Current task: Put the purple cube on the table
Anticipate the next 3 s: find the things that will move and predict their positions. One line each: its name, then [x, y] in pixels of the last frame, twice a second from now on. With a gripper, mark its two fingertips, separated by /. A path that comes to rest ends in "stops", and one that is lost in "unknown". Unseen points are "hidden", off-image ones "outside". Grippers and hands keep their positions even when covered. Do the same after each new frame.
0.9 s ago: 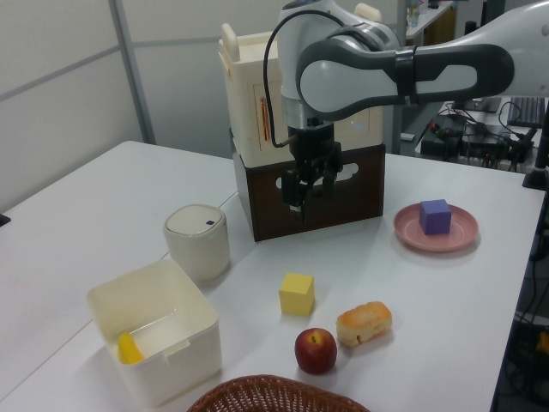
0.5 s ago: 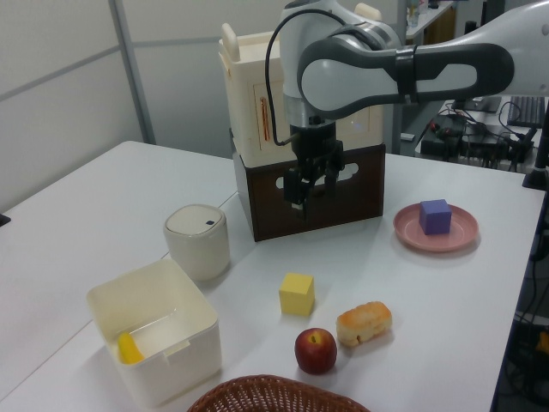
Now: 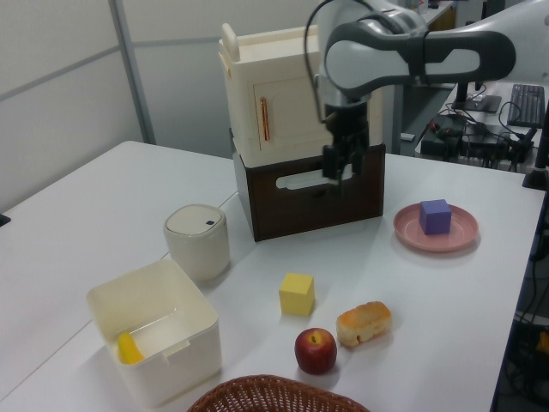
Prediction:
purple cube: [435, 217] [435, 217] [435, 217] [434, 213] [405, 214] [350, 236] [320, 268]
gripper: [356, 174]/[336, 194] [403, 170]/[395, 190] [435, 191]/[438, 211] [433, 210]/[437, 229] [415, 198]/[414, 211] [348, 225]/[339, 241] [305, 219]/[284, 244]

